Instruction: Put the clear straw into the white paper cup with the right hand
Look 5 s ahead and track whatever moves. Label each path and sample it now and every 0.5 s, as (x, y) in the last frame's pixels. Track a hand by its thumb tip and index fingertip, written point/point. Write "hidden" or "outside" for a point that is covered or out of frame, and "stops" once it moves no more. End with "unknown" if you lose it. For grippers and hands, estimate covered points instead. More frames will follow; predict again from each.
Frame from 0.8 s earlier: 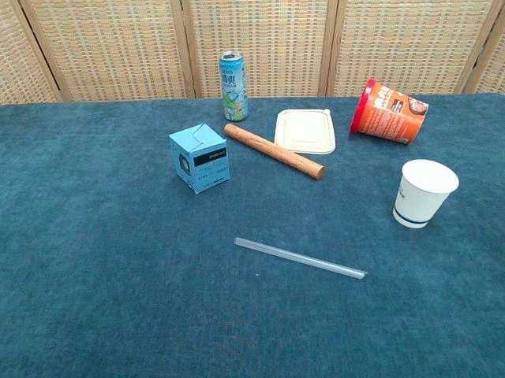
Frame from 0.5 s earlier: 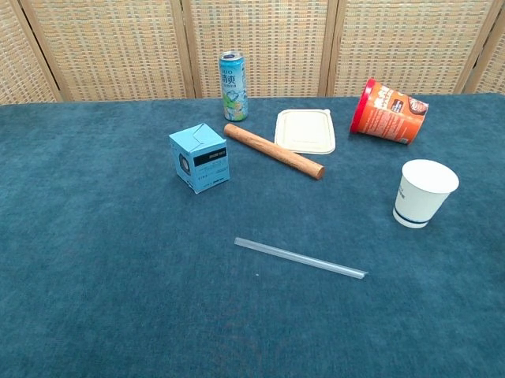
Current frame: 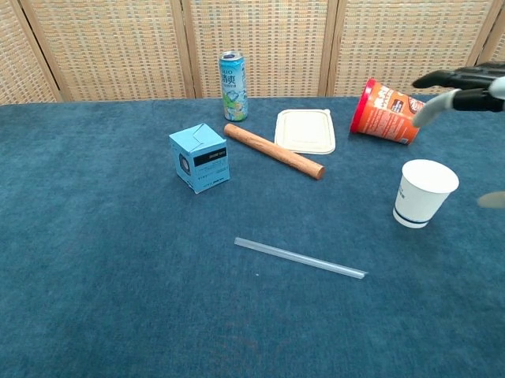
clear plastic straw: (301, 258) (301, 258) (301, 258) (301, 258) (300, 260) (297, 276) (295, 274) (270, 224) (320, 100) (390, 73) (393, 103)
right robot hand: (479, 202)/(415, 124) (320, 216)/(293, 176) (252, 240)/(244, 217) (259, 249)/(255, 229) (255, 265)/(252, 246) (247, 280)/(246, 264) (247, 285)/(248, 272) (223, 227)/(226, 218) (290, 63)/(296, 52) (372, 33)/(377, 23) (376, 64)/(381, 55)

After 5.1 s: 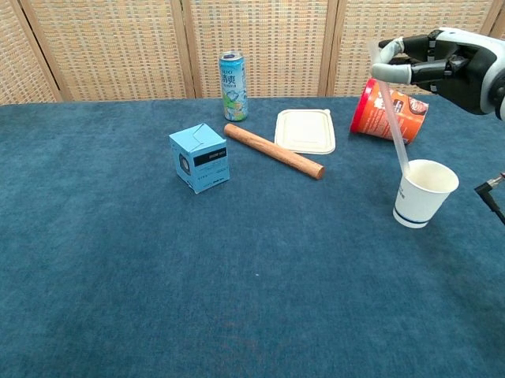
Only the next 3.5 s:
clear plastic straw: (390, 111) (400, 111) (402, 135) (406, 153) (406, 160) (408, 163) stops
right robot hand: (372, 71)/(378, 62) (380, 73)/(386, 64) (380, 98)/(386, 89) (385, 122)/(391, 113) (385, 128)/(389, 119) (419, 130)/(410, 75) outside outside

